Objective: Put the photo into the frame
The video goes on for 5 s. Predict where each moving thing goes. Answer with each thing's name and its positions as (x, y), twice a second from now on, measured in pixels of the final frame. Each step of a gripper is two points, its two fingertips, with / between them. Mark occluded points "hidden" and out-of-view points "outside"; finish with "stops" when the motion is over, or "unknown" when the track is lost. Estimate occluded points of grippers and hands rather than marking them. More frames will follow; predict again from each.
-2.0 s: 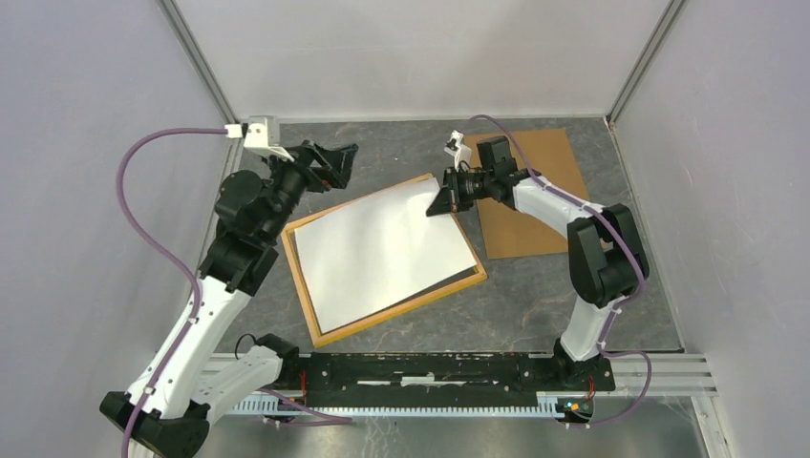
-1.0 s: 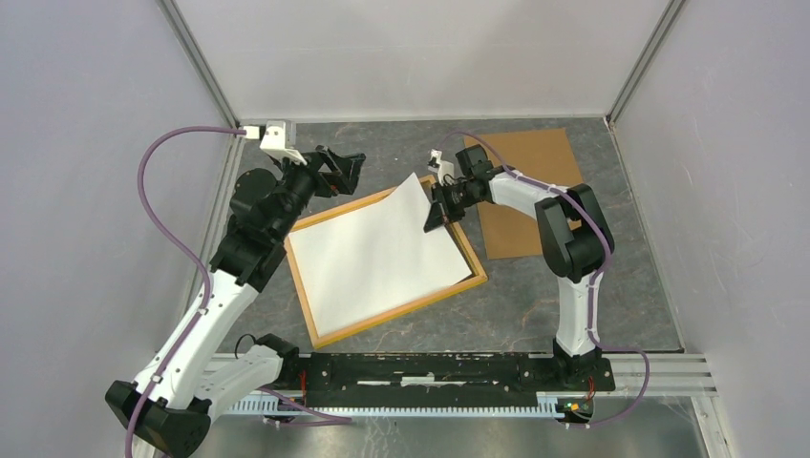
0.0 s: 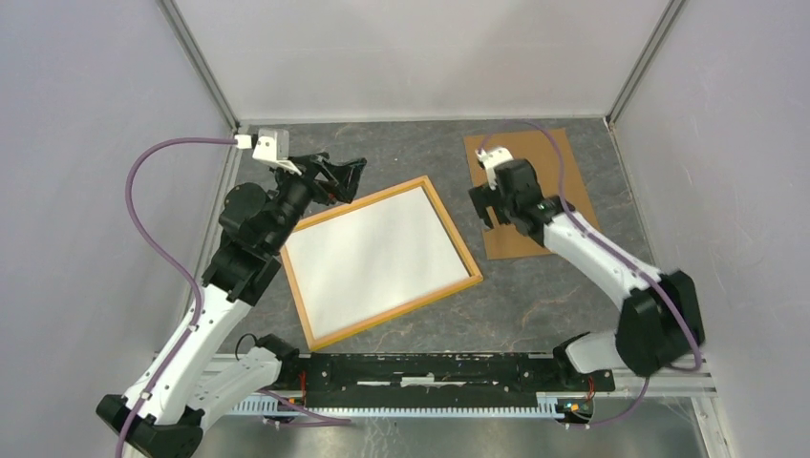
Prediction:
brown backing board: (532, 192) (532, 192) (532, 192) (532, 192) (532, 191) (537, 186) (543, 180) (547, 180) (548, 180) (552, 189) (552, 190)
robot's left gripper: (329, 152)/(363, 157) (369, 167)/(402, 167) (441, 208)/(475, 206) (468, 231)/(499, 221) (485, 233)/(513, 217) (490, 224)/(510, 205) (511, 207)/(524, 191) (517, 211)/(525, 201) (519, 210)/(525, 201) (527, 202)/(531, 192) (505, 212)/(524, 196)
robot's right gripper: (487, 213)/(520, 197) (523, 229)/(558, 223) (567, 231)/(600, 240) (578, 226)/(610, 238) (573, 219)/(604, 231) (576, 217)/(604, 228) (569, 211)/(595, 222) (566, 209)/(593, 219) (556, 205)/(584, 213) (565, 188)/(593, 199) (574, 187)/(603, 197)

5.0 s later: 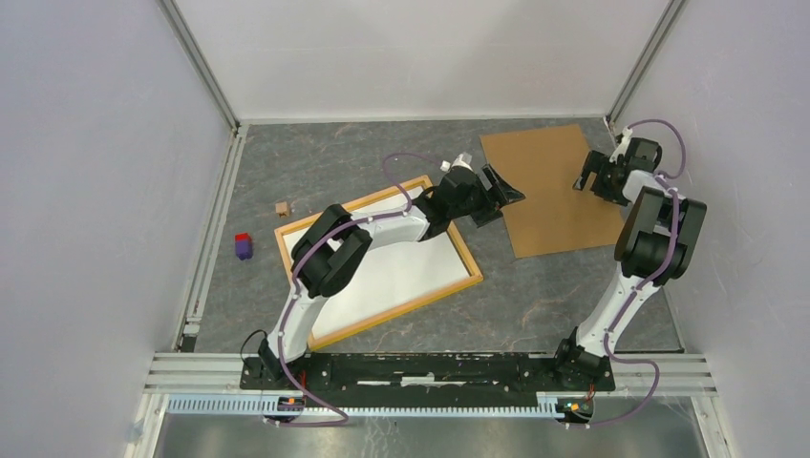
brown backing board: (552, 190) (549, 192) (544, 196) (540, 198) (537, 192) (548, 183) (542, 185) (521, 201) (459, 163) (388, 137) (352, 148)
robot's left gripper: (503, 213)/(523, 197) (492, 225)/(516, 208) (497, 221)/(519, 202) (491, 216)/(513, 196) (495, 205)/(517, 185) (521, 187)/(531, 165) (546, 212)/(554, 193) (520, 222)/(521, 220) (474, 206)/(474, 206) (379, 166)/(379, 166) (360, 178)/(360, 178)
robot's right gripper: (576, 187)/(605, 197) (581, 181)/(611, 191) (575, 192)/(605, 200) (564, 204)/(593, 212) (555, 206)/(580, 216) (559, 197)/(583, 208) (553, 198)/(575, 210) (541, 209)/(565, 218) (537, 212)/(569, 216) (473, 210)/(499, 173) (415, 260)/(419, 230)

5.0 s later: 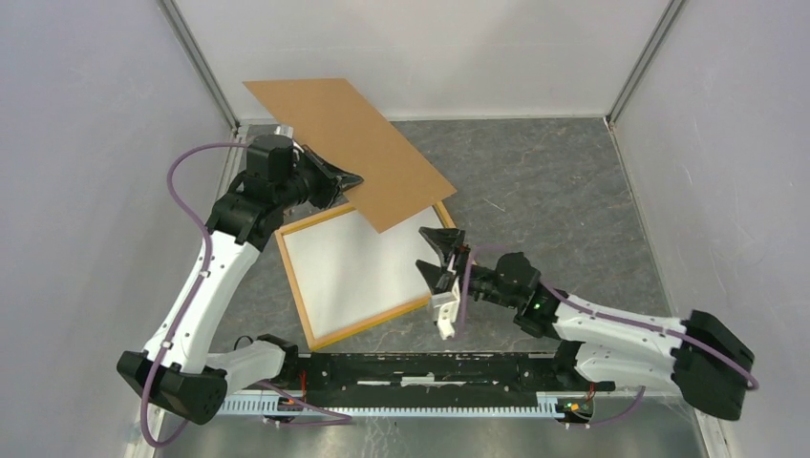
brown backing board: (352, 148) (347, 159) (347, 163) (379, 160) (400, 168) (371, 216) (371, 228) (371, 238) (371, 247) (372, 253) (372, 257)
robot's left gripper: (360, 178)/(360, 178) (353, 186)/(353, 186) (353, 189)/(353, 189) (343, 187)/(354, 164) (278, 148)/(306, 133) (272, 150)/(304, 138) (289, 155)/(321, 144) (300, 159)/(331, 149) (302, 162)/(334, 152) stops
robot's right gripper: (416, 261)/(419, 230) (408, 231)/(422, 203) (393, 210)/(399, 199) (394, 207)/(394, 207) (448, 165)/(448, 165) (432, 167)/(432, 167) (427, 171)/(427, 171) (422, 186)/(422, 186) (423, 198)/(423, 198) (427, 203)/(427, 203) (423, 207)/(425, 209)

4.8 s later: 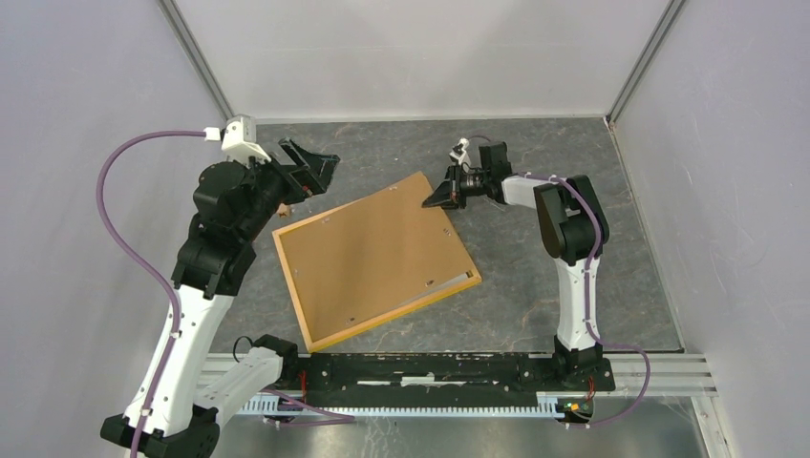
wooden picture frame: (373, 262) (373, 262) (373, 262) (373, 262) (373, 262) (373, 262) (373, 262) (373, 262) (373, 261) (378, 256) (395, 244)
brown backing board: (372, 256) (373, 261) (373, 262) (373, 262) (373, 262) (373, 262) (373, 262) (373, 262) (373, 261) (378, 256) (395, 244)
robot's left gripper: (304, 165)/(336, 156) (306, 169)/(338, 159) (312, 174)/(343, 165) (315, 198)/(347, 187) (309, 210)/(341, 198) (309, 212)/(341, 200) (319, 215)/(351, 205) (324, 216)/(356, 209) (328, 215)/(359, 209) (331, 215)/(362, 209) (319, 231)/(351, 220)
robot's right gripper: (424, 206)/(424, 206) (429, 200)/(447, 202) (454, 212)/(474, 204) (443, 228)/(454, 225) (441, 229)/(449, 227) (435, 234)/(447, 231) (446, 234)/(464, 226) (450, 239)/(471, 227) (445, 245)/(462, 236) (455, 232)/(457, 232) (490, 220)/(490, 220)

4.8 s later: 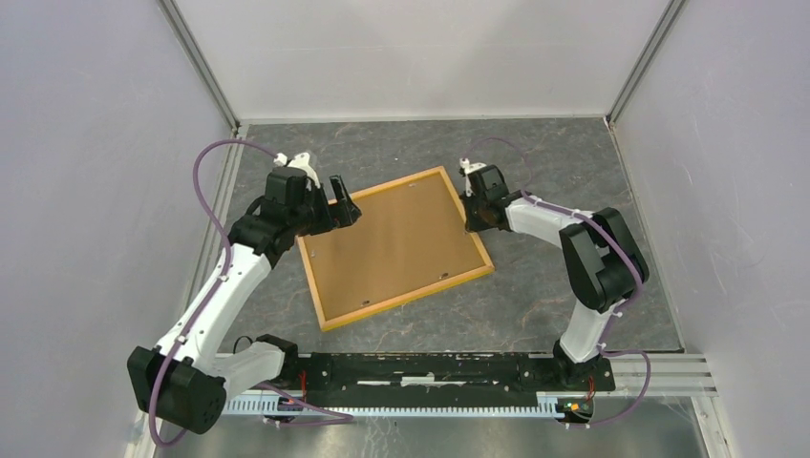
wooden picture frame: (389, 247) (409, 240) (427, 241) (437, 244) (440, 238) (440, 235) (440, 235) (443, 235) (441, 237) stops
brown backing board: (389, 247) (409, 240) (427, 241) (437, 244) (440, 238) (440, 235) (440, 235) (443, 235) (441, 237) stops
robot's left gripper: (325, 220)/(358, 212) (322, 256)/(350, 245) (333, 254)/(351, 248) (346, 249)/(359, 245) (356, 197)/(377, 191) (329, 240)/(362, 231) (366, 302)/(396, 288) (385, 289)/(412, 271) (370, 262)/(395, 243) (361, 250)/(388, 234) (363, 249)/(389, 232)
robot's right gripper: (473, 225)/(473, 225) (496, 221)/(503, 219) (513, 241)/(513, 241) (516, 251)/(516, 251) (512, 265)/(523, 267) (509, 228)/(543, 228) (474, 176)/(504, 171) (473, 185)/(501, 181) (484, 214)/(511, 213) (488, 226)/(509, 225) (493, 230)/(510, 228)

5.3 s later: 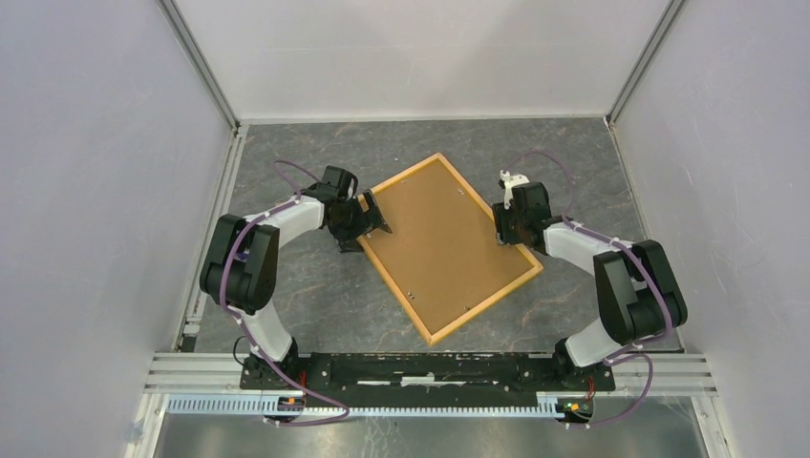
robot's left gripper: (364, 249)/(390, 232) (366, 248)/(391, 231) (366, 248)/(391, 231) (366, 248)/(391, 231) (365, 248)/(389, 232) (353, 258)/(379, 243) (353, 259)/(375, 248) stops
robot's right gripper: (497, 236)/(513, 232) (498, 242)/(521, 237) (505, 243)/(520, 240) (511, 242)/(519, 240) (511, 241)/(518, 240) (504, 246)/(510, 245) (489, 245)/(519, 242) (468, 203)/(494, 199) (462, 204)/(489, 195) (467, 196)/(484, 191) (475, 191)/(477, 190)

